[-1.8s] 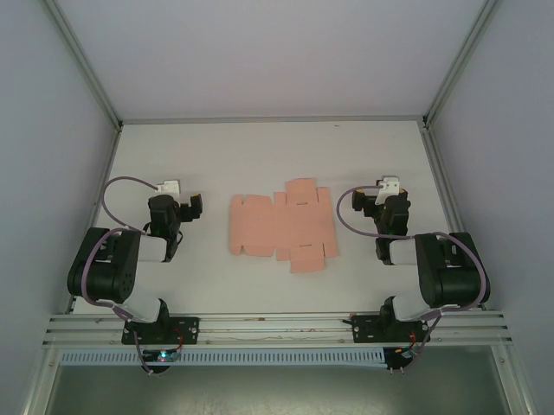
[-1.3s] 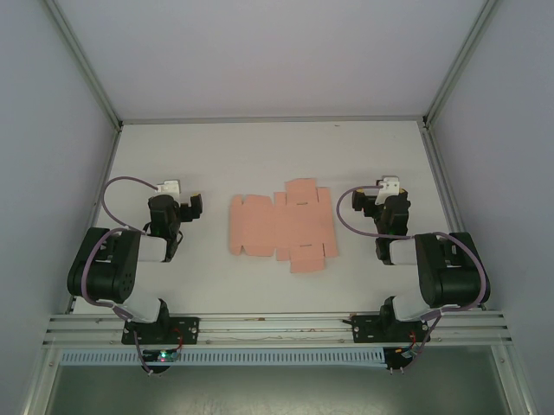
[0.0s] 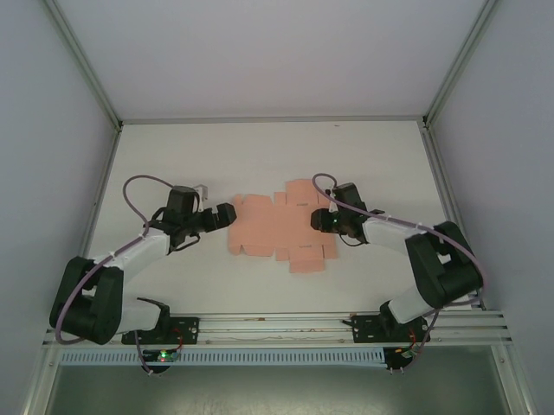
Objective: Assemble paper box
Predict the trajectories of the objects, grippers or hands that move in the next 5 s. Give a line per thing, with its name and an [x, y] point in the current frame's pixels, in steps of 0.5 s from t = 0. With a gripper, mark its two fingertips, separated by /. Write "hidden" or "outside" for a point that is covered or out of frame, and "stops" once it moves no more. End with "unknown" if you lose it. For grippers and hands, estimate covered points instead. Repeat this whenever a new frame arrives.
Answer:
salmon-pink paper box: [284, 226] [287, 219] [288, 214] [277, 199] [265, 177] [269, 175] [267, 187] [269, 225] [270, 244] [274, 240] [274, 239]
robot's left gripper: [210, 217]/[233, 210] [226, 226]/[242, 220] [250, 206]/[253, 205] [246, 193]/[247, 193] [229, 185]/[229, 185] [229, 185]/[229, 185] [208, 189]/[222, 186] [181, 226]/[208, 214] [209, 212]/[235, 202] [247, 192]/[265, 187] [237, 182]/[256, 180]
robot's right gripper: [313, 217]/[321, 217] [310, 213]/[317, 215] [314, 212]/[322, 213] [324, 194]/[342, 197] [327, 188]/[340, 186] [315, 184]/[321, 183] [313, 186]/[313, 186] [305, 209]/[305, 209] [295, 206]/[295, 205] [294, 200]/[294, 200] [294, 201]/[294, 200]

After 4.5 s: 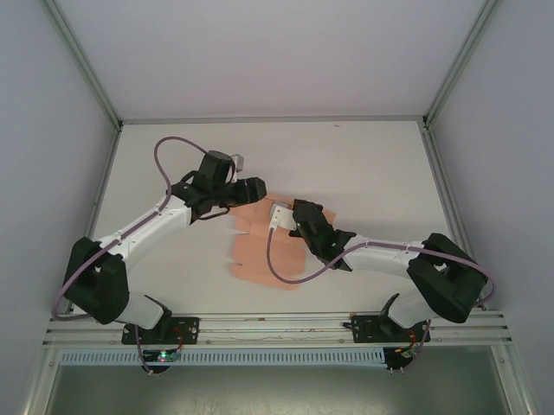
salmon-pink paper box: [274, 239] [274, 239] [274, 239] [274, 238] [273, 237] [271, 236] [270, 235] [268, 234] [268, 234] [268, 233] [282, 229]
robot's left gripper: [248, 191]/[265, 187] [235, 181]/[255, 179] [257, 195]/[269, 194] [271, 198]/[275, 197] [234, 203]/[260, 198] [191, 228]/[220, 220] [216, 223]/[242, 222] [240, 221]/[252, 223] [247, 220]/[251, 221] [233, 217]/[247, 219] [183, 211]/[214, 205]

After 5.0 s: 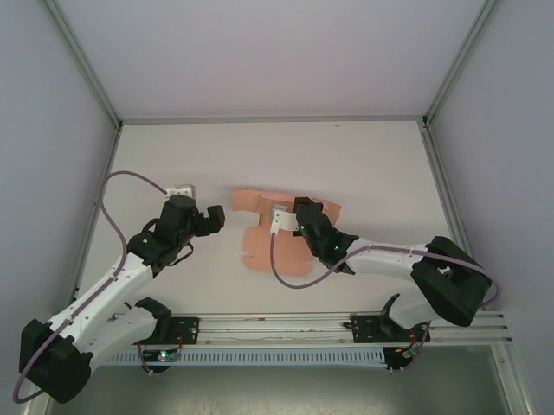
salmon-pink paper box: [282, 229] [279, 230] [278, 231] [278, 233] [279, 234] [278, 235] [277, 235] [276, 235] [275, 240] stops
robot's left gripper: [186, 212]/[216, 207] [192, 191]/[222, 183] [220, 199]/[237, 195] [234, 213]/[245, 212] [243, 223]/[254, 226] [249, 216]/[259, 220] [248, 208]/[259, 212] [257, 204]/[258, 205] [261, 207]/[263, 208] [268, 210]/[269, 211] [265, 210]/[269, 212]
robot's right gripper: [296, 197]/[296, 197] [288, 199]/[288, 199] [288, 201]/[288, 201] [288, 202]/[288, 201] [287, 203]/[287, 203] [285, 207]/[285, 207] [286, 209]/[286, 209] [284, 209]/[284, 209] [280, 214]/[296, 191] [281, 199]/[301, 183] [277, 204]/[293, 192]

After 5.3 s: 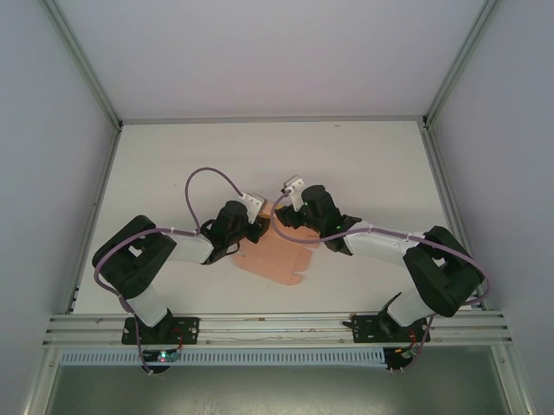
salmon-pink paper box: [277, 241] [277, 241] [277, 239] [277, 239] [276, 239] [275, 239] [274, 238] [270, 237] [260, 233] [251, 232] [251, 232]
robot's left gripper: [262, 211]/[270, 215] [254, 209]/[264, 214] [264, 207]/[265, 208] [256, 206]/[257, 206] [248, 203]/[262, 207] [248, 205]/[263, 209] [247, 201]/[259, 204] [248, 203]/[249, 203] [234, 199]/[235, 199] [228, 203]/[229, 203] [225, 206]/[226, 206]
robot's right gripper: [278, 204]/[293, 193] [278, 204]/[292, 194] [276, 203]/[289, 195] [277, 204]/[290, 198] [277, 204]/[290, 199] [276, 205]/[290, 199] [276, 205]/[289, 199] [284, 203]/[307, 194] [301, 202]/[327, 192] [280, 202]/[307, 190] [295, 197]/[327, 191]

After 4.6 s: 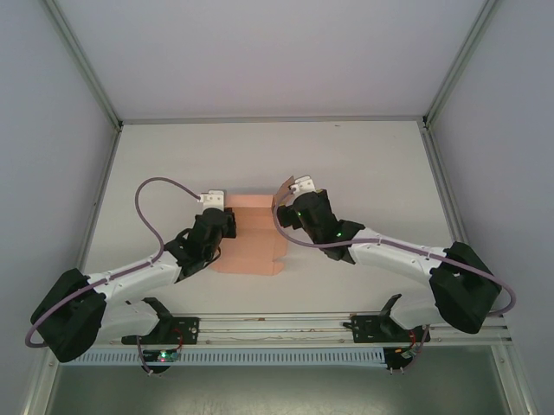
salmon-pink paper box: [250, 232] [251, 232] [251, 233] [249, 234] [247, 235] [245, 236] [244, 238] [240, 240] [241, 241] [244, 239] [249, 231]
robot's left gripper: [227, 205]/[228, 205] [223, 205]/[224, 205] [221, 205]/[222, 205] [220, 208]/[221, 208] [217, 208]/[218, 208] [219, 209]/[220, 209] [218, 210]/[219, 210] [216, 213]/[217, 212] [217, 212]/[218, 212] [219, 212]/[220, 212] [222, 210]/[223, 210]
robot's right gripper: [280, 201]/[309, 192] [305, 202]/[337, 196] [296, 218]/[323, 210] [268, 213]/[293, 201] [280, 212]/[309, 200] [333, 189]/[359, 187] [279, 216]/[295, 205] [263, 220]/[277, 210] [269, 218]/[282, 204] [260, 229]/[273, 212] [267, 199]/[269, 197]

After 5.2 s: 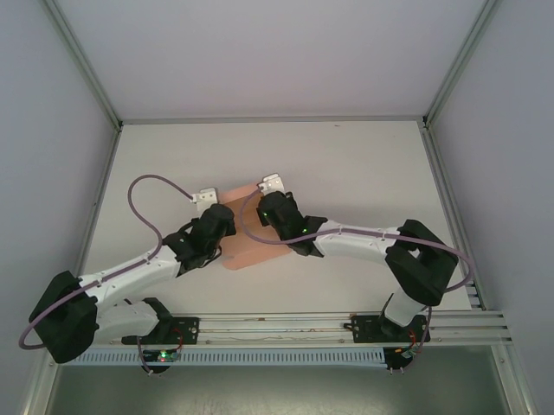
salmon-pink paper box: [251, 227] [252, 226] [254, 225] [255, 226] [259, 234] [267, 246] [271, 246] [282, 245] [281, 244] [279, 241] [270, 229]
robot's left gripper: [221, 208]/[223, 207] [222, 207]/[223, 207] [223, 207]/[225, 206] [222, 208]/[223, 208] [239, 207]/[240, 207] [269, 215]/[269, 216] [270, 218]/[275, 228] [275, 197]/[287, 225] [218, 178]/[250, 190] [178, 228]/[212, 226] [173, 227]/[207, 223]
robot's right gripper: [269, 191]/[270, 191] [275, 189]/[276, 189] [269, 184]/[282, 181] [260, 199]/[283, 186] [300, 189]/[332, 180] [340, 203]/[372, 204] [343, 212]/[375, 213] [332, 215]/[363, 212] [287, 212]/[303, 188] [276, 225]/[277, 209] [276, 212]/[276, 212]

